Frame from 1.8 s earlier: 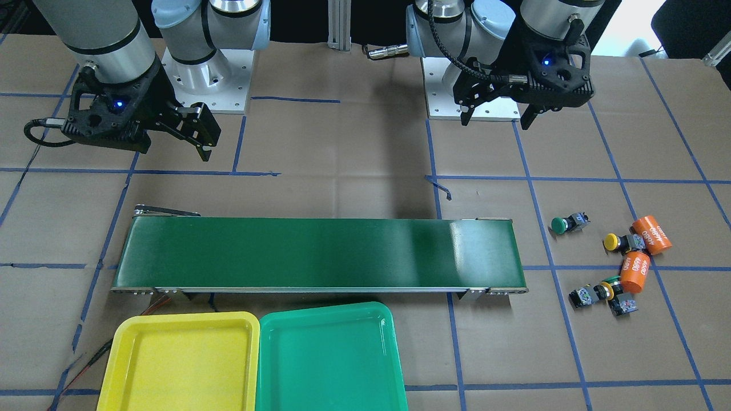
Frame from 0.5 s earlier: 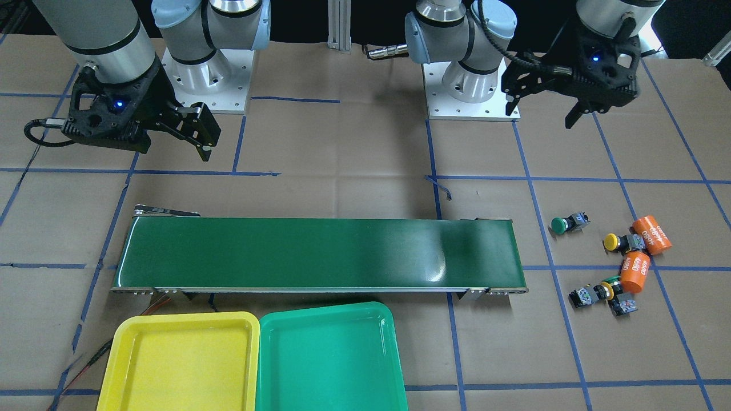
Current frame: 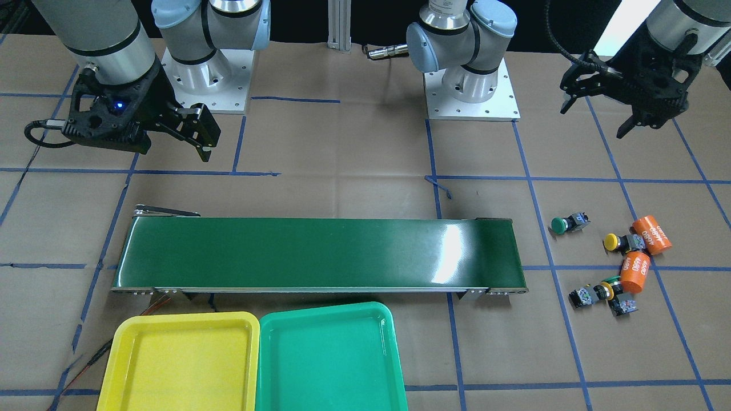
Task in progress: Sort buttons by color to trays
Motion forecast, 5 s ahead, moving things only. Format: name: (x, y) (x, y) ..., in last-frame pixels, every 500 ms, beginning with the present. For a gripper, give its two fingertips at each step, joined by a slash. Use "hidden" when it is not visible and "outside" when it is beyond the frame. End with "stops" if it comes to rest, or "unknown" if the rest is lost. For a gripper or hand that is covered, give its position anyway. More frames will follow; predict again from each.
green push button: (570, 223) (570, 223) (570, 223) (570, 223) (570, 223) (570, 223) (570, 223) (571, 225) (573, 230) (555, 235) (519, 242)
robot's left gripper: (613, 136)/(563, 113) (636, 180)/(595, 148) (633, 217)/(601, 181) (620, 238)/(593, 202) (600, 242)/(580, 207) (586, 245)/(571, 210) (577, 242)/(565, 207) (576, 232)/(570, 216) (585, 234)/(580, 221) (562, 247)/(559, 232) (507, 251)/(505, 236)

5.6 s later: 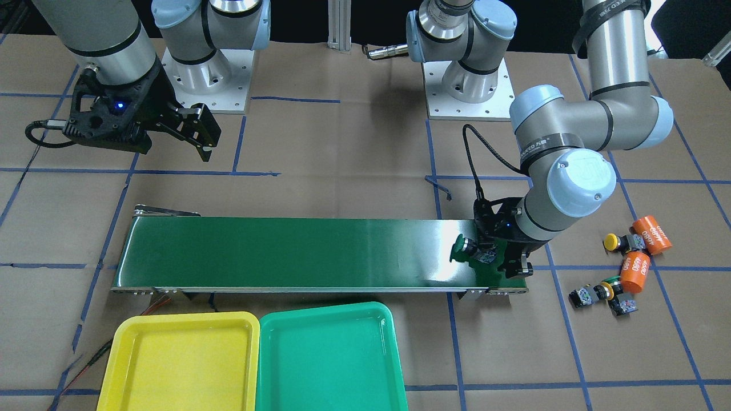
green push button: (473, 250) (450, 250) (428, 250) (406, 250) (385, 249) (362, 249) (336, 249) (311, 249) (281, 249) (255, 249) (228, 250)
yellow push button: (592, 295) (592, 295) (592, 295) (592, 295) (593, 295) (580, 287) (546, 268) (512, 250) (485, 250) (459, 251) (434, 251)
robot's left gripper: (500, 267)/(496, 237) (566, 277)/(549, 236) (598, 299)/(581, 258) (595, 311)/(582, 272) (586, 305)/(580, 284) (589, 297)/(583, 278) (550, 274)/(547, 254) (495, 260)/(494, 240) (468, 260)/(468, 242) (473, 265)/(472, 234) (542, 270)/(528, 230)
robot's right gripper: (204, 154)/(147, 146) (204, 153)/(147, 145) (205, 148)/(146, 144) (206, 135)/(146, 146) (207, 113)/(160, 143) (200, 119)/(177, 161) (205, 157)/(184, 197) (240, 190)/(222, 229) (270, 208)/(256, 246) (268, 214)/(255, 253) (231, 226)/(220, 264)

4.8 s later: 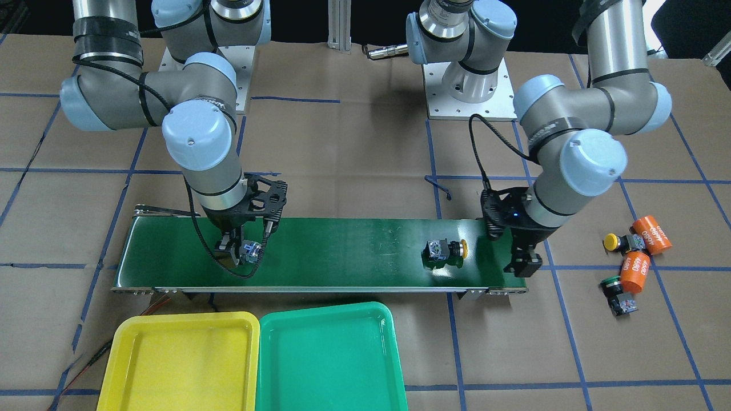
green push button: (242, 249) (213, 251) (184, 253) (167, 264) (209, 315) (265, 353) (319, 364) (333, 359) stops
yellow push button: (445, 251) (422, 251) (399, 250) (375, 250) (352, 249) (328, 248) (312, 248) hidden hidden (225, 248) (202, 248)
orange cylinder: (635, 272) (635, 272) (635, 272) (636, 272) (639, 275) (645, 273) (640, 263) (601, 254) (546, 255) (491, 256) (465, 252)
robot's left gripper: (504, 269)/(496, 229) (583, 270)/(562, 232) (637, 273)/(606, 238) (651, 288)/(616, 257) (652, 295)/(618, 267) (646, 286)/(627, 270) (648, 273)/(629, 256) (600, 268)/(586, 247) (522, 273)/(516, 250) (486, 270)/(483, 248) (477, 270)/(473, 241)
robot's right gripper: (250, 220)/(238, 259) (220, 231)/(211, 265) (193, 241)/(188, 261) (156, 246)/(152, 261) (166, 279)/(160, 297) (270, 354)/(267, 373) (313, 354)/(310, 377) (289, 318)/(280, 371) (204, 256)/(195, 307) (196, 219)/(187, 262) (199, 227)/(193, 268)

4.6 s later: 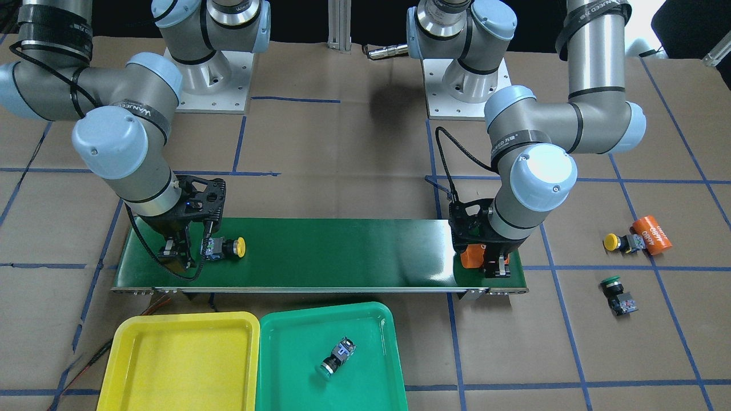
yellow push button: (225, 248) (197, 248) (169, 248) (141, 246) (125, 290) (146, 324) (177, 353) (198, 373) stops
orange cylinder: (481, 256) (462, 251) (443, 247) (421, 246) (396, 245) (371, 244) (347, 244) (323, 244) (298, 244) (274, 243) (249, 243)
green push button: (619, 297) (619, 297) (619, 297) (619, 297) (619, 297) (617, 296) (615, 296) (611, 292) (601, 278) (591, 265) (551, 260)
robot's left gripper: (483, 269)/(480, 247) (478, 272)/(473, 238) (523, 282)/(509, 241) (571, 292)/(563, 251) (601, 304)/(603, 266) (625, 319)/(629, 285) (610, 320)/(615, 288) (605, 318)/(609, 293) (609, 313)/(610, 297) (594, 284)/(592, 266) (537, 269)/(532, 251)
robot's right gripper: (197, 220)/(188, 262) (198, 228)/(193, 269) (157, 237)/(152, 262) (121, 237)/(115, 256) (94, 268)/(86, 289) (126, 356)/(120, 381) (170, 366)/(166, 393) (173, 329)/(162, 384) (175, 237)/(157, 291) (187, 167)/(169, 213) (185, 162)/(166, 208)

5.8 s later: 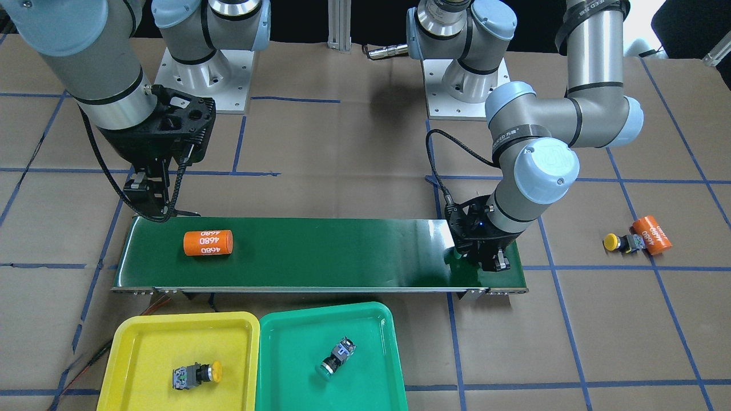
orange cylinder: (208, 242) (188, 242) (167, 241) (145, 242) (114, 248) (83, 254) (74, 256) stops
green push button: (473, 253) (456, 253) (439, 252) (420, 251) (391, 251) (361, 251) (335, 251) (310, 250) (282, 251) (250, 253) (225, 260)
yellow push button: (624, 242) (624, 242) (624, 242) (624, 242) (624, 242) (624, 242) (624, 242) (625, 243) (618, 247) (577, 251) (532, 254)
robot's left gripper: (475, 263)/(468, 244) (497, 273)/(480, 234) (565, 276)/(545, 237) (602, 268)/(584, 229) (617, 265)/(605, 228) (626, 262)/(616, 226) (628, 261)/(619, 226) (627, 260)/(622, 240) (627, 257)/(622, 241) (594, 260)/(589, 242) (533, 267)/(529, 249)
robot's right gripper: (185, 164)/(169, 210) (185, 164)/(172, 210) (192, 164)/(180, 210) (203, 173)/(193, 218) (209, 182)/(199, 227) (254, 217)/(247, 260) (273, 226)/(267, 269) (280, 229)/(272, 271) (283, 227)/(275, 266) (263, 242)/(259, 263) (223, 244)/(218, 264)

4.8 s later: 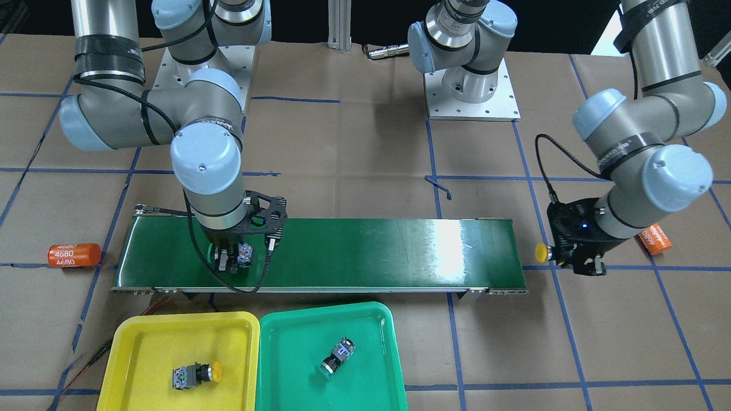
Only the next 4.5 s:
green push button: (233, 255) (216, 266) (250, 302) (287, 339) (307, 355) (307, 349) (307, 343) stops
yellow push button: (556, 253) (504, 255) (487, 253) (471, 251) (452, 250) (430, 249) (409, 249) (388, 249) (362, 249) (332, 249)
robot's left gripper: (564, 265)/(559, 247) (508, 267)/(504, 249) (496, 264)/(493, 246) (503, 267)/(496, 233) (563, 267)/(546, 227) (633, 258)/(603, 224) (675, 264)/(636, 239) (679, 248)/(639, 238) (670, 243)/(639, 240) (655, 240)/(636, 238)
robot's right gripper: (239, 245)/(235, 264) (218, 259)/(212, 280) (238, 330)/(232, 354) (290, 347)/(286, 371) (307, 333)/(301, 373) (262, 284)/(249, 337) (213, 204)/(198, 254) (222, 178)/(209, 224) (231, 201)/(219, 244) (249, 231)/(242, 272)

